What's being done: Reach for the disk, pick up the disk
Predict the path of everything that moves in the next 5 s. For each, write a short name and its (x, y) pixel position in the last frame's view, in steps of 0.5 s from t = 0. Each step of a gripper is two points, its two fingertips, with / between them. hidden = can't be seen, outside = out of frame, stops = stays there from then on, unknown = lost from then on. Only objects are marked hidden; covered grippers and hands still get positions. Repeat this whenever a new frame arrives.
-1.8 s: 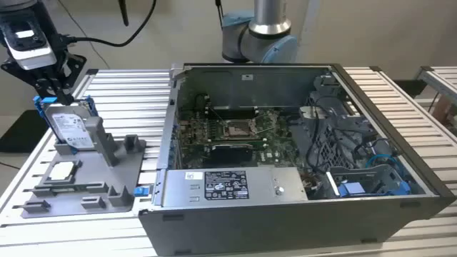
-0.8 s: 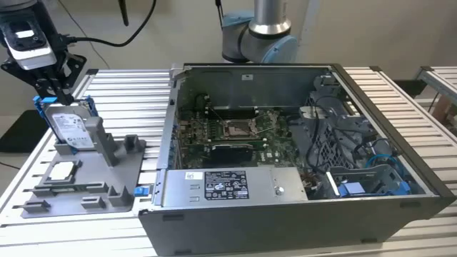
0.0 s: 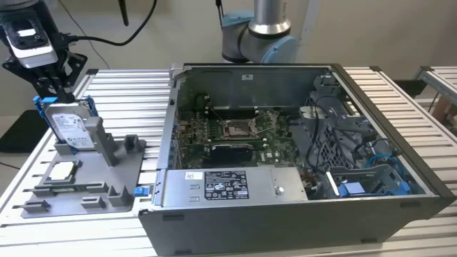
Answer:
gripper: (69, 101)/(69, 101) (73, 95)/(73, 95) (72, 92)/(72, 92) (68, 91)/(68, 91) (62, 91)/(62, 91) (55, 91)/(55, 91) (49, 91)/(49, 91) (44, 91)/(44, 91) stops

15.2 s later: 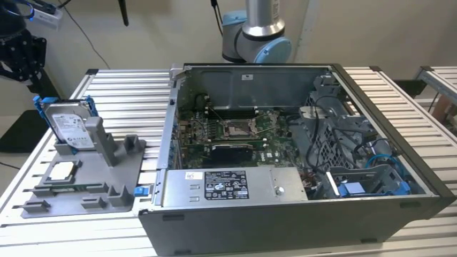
gripper: (38, 93)/(38, 93) (38, 93)/(38, 93) (39, 93)/(39, 93) (41, 93)/(41, 93) (45, 86)/(34, 96) (50, 76)/(25, 100) (50, 76)/(25, 100) (50, 77)/(26, 101) (52, 80)/(29, 104) (55, 83)/(32, 108) (57, 87)/(35, 111)

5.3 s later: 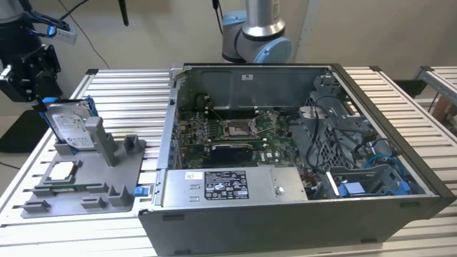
gripper: (58, 88)/(37, 113) (60, 92)/(39, 116) (62, 95)/(42, 119) (63, 98)/(44, 122) (65, 100)/(46, 125) (66, 102)/(48, 127) (68, 105)/(51, 130) (70, 107)/(53, 132) (71, 109)/(54, 134) (71, 109)/(55, 134) (66, 125)/(66, 125)

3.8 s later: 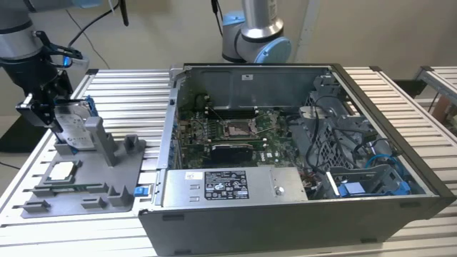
gripper: (71, 109)/(54, 134) (71, 109)/(54, 134) (66, 125)/(66, 125) stops

